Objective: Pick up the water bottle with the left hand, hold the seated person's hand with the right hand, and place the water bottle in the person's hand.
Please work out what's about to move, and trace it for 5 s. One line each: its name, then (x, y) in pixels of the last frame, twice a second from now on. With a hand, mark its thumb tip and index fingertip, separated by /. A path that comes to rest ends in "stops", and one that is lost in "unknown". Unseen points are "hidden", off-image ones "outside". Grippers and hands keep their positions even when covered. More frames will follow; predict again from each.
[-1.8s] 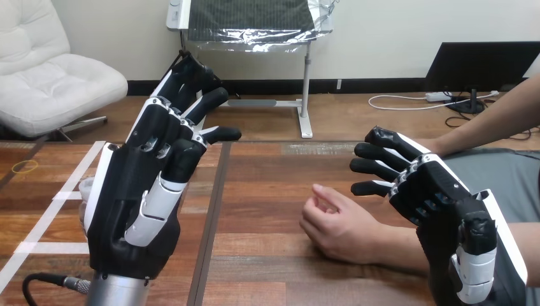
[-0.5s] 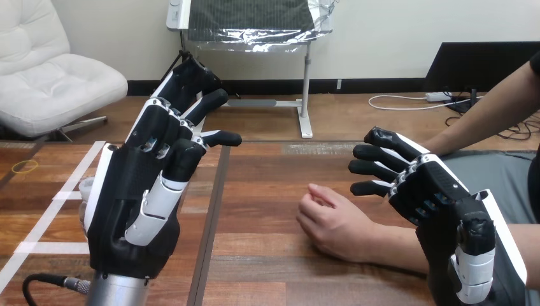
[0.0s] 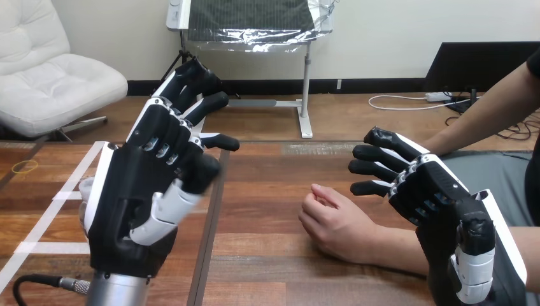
left robot hand: (211, 162)/(193, 61) (255, 183)/(196, 63) (236, 175)/(154, 49) (213, 164)/(111, 37) (169, 142)/(61, 32) (145, 134)/(35, 35) (137, 133)/(25, 39) (135, 140)/(25, 51) (137, 150)/(27, 64) (138, 163)/(27, 82) (134, 180)/(31, 111)

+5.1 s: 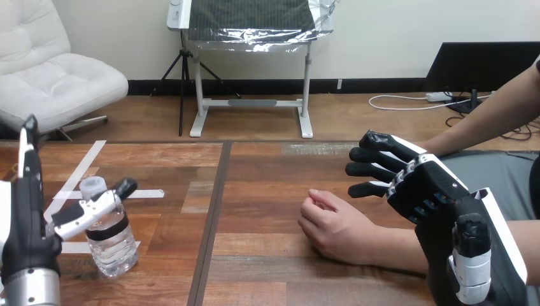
clear plastic water bottle: (107, 230) (107, 230) (107, 230) (107, 230) (107, 230) (107, 230) (110, 228) (112, 223) (112, 221) stops
left robot hand: (133, 183)/(31, 117) (132, 193)/(35, 129) (134, 205)/(41, 147) (139, 221)/(51, 164) (148, 230)/(68, 179) (152, 224)/(77, 179) (157, 218)/(83, 177) (159, 212)/(86, 176) (159, 208)/(93, 178) (159, 206)/(100, 182) (158, 203)/(107, 185)
right robot hand: (472, 221)/(363, 137) (472, 220)/(363, 137) (476, 219)/(363, 138) (479, 219)/(365, 138) (479, 219)/(365, 140) (481, 218)/(367, 140) (484, 217)/(368, 140) stops
person's hand: (310, 190)/(309, 203) (310, 191)/(309, 203) (312, 192)/(311, 203) (315, 192)/(313, 204) (317, 192)/(315, 205) stops

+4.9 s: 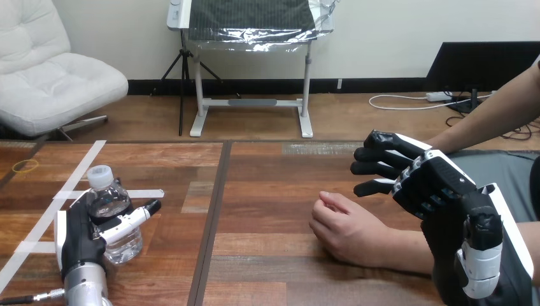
clear plastic water bottle: (113, 217) (112, 217) (111, 215) (111, 208) (111, 202) (114, 196) (120, 179) (128, 157) (136, 135) (134, 126) (130, 120)
left robot hand: (159, 204)/(105, 184) (154, 201)/(115, 188) (152, 196)/(120, 187) (153, 189)/(120, 179) (155, 184)/(122, 172) (160, 178)/(128, 164) (170, 164)/(137, 146) (182, 145)/(147, 122) (194, 126)/(157, 99) (195, 116)/(158, 89) (193, 110)/(158, 84)
right robot hand: (484, 214)/(368, 137) (483, 214)/(367, 137) (470, 215)/(363, 138) (437, 216)/(354, 142) (403, 222)/(350, 149) (377, 232)/(353, 155) (376, 234)/(365, 152) (388, 230)/(382, 146) (401, 226)/(399, 141) (403, 240)/(399, 158) (403, 259)/(395, 180)

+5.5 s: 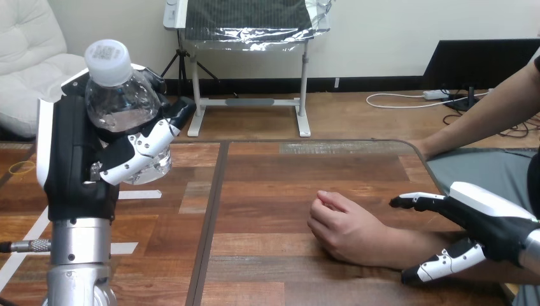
clear plastic water bottle: (126, 114) (123, 114) (121, 113) (120, 113) (117, 111) (114, 110) (108, 110) (103, 109) stops
left robot hand: (192, 103)/(158, 79) (189, 102)/(156, 78) (186, 101)/(154, 77) (186, 100)/(154, 76) (184, 98)/(151, 75) (182, 97)/(149, 74) (176, 95)/(144, 73) (171, 94)/(139, 73) stops
right robot hand: (402, 277)/(391, 203) (398, 275)/(388, 203) (399, 277)/(390, 205) (403, 279)/(393, 208) (407, 284)/(396, 215) (409, 285)/(398, 220) stops

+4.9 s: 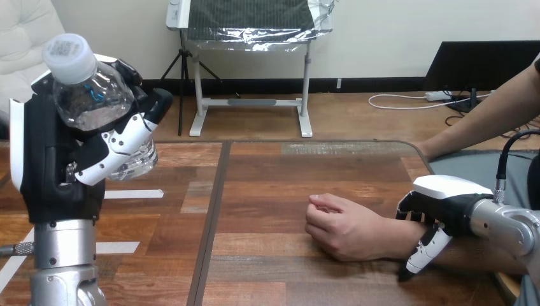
clear plastic water bottle: (99, 109) (98, 109) (96, 109) (95, 108) (98, 109) (101, 109) (103, 110) (105, 111) (106, 113) (112, 113) (128, 113)
left robot hand: (168, 93)/(135, 73) (167, 93)/(134, 73) (165, 92)/(133, 73) (164, 91)/(132, 72) (166, 92)/(134, 72) (169, 93)/(137, 73) (170, 95)/(139, 74) (171, 96)/(140, 75) (172, 97)/(141, 77) (175, 98)/(146, 79) (186, 98)/(156, 80)
right robot hand: (401, 278)/(397, 221) (399, 280)/(392, 221) (397, 282)/(387, 222) (397, 282)/(389, 223) (399, 284)/(390, 224) (401, 285)/(392, 225) (402, 284)/(393, 223) (403, 277)/(395, 217) (403, 268)/(396, 207) (400, 257)/(394, 195) (397, 247)/(392, 185)
person's hand: (310, 198)/(310, 208) (309, 199)/(309, 209) (308, 199)/(308, 210) (310, 197)/(309, 208) (312, 197)/(310, 208) (314, 198)/(311, 209) (316, 192)/(310, 204) (318, 182)/(307, 196) (318, 170)/(303, 185) (317, 156)/(297, 173) (315, 144)/(288, 167)

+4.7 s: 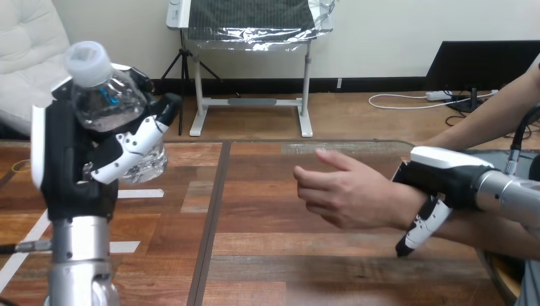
clear plastic water bottle: (115, 113) (138, 112) (169, 119) (200, 125) (222, 132) (237, 137) (252, 132) (267, 124) (269, 123) (271, 121) (273, 119)
left robot hand: (177, 98)/(148, 79) (192, 98)/(162, 81) (219, 106)/(191, 89) (245, 114)/(220, 97) (263, 121)/(242, 106) (277, 125)/(256, 111) (292, 118)/(271, 104) (308, 109)/(287, 94) (311, 108)/(289, 92) (314, 108)/(292, 91) (317, 107)/(294, 90)
right robot hand: (399, 253)/(393, 191) (396, 243)/(391, 182) (393, 240)/(389, 178) (390, 237)/(386, 175) (386, 234)/(384, 172) (380, 232)/(379, 170) (371, 227)/(371, 166) (362, 222)/(362, 161) (360, 221)/(359, 160) (357, 221)/(357, 159) (355, 220)/(354, 158)
person's hand: (316, 151)/(295, 169) (314, 139)/(284, 165) (311, 138)/(275, 175) (309, 136)/(267, 185) (306, 134)/(262, 187) (300, 135)/(256, 191) (297, 132)/(256, 185) (295, 128)/(258, 176) (298, 127)/(258, 173) (300, 125)/(259, 171) (302, 124)/(259, 168)

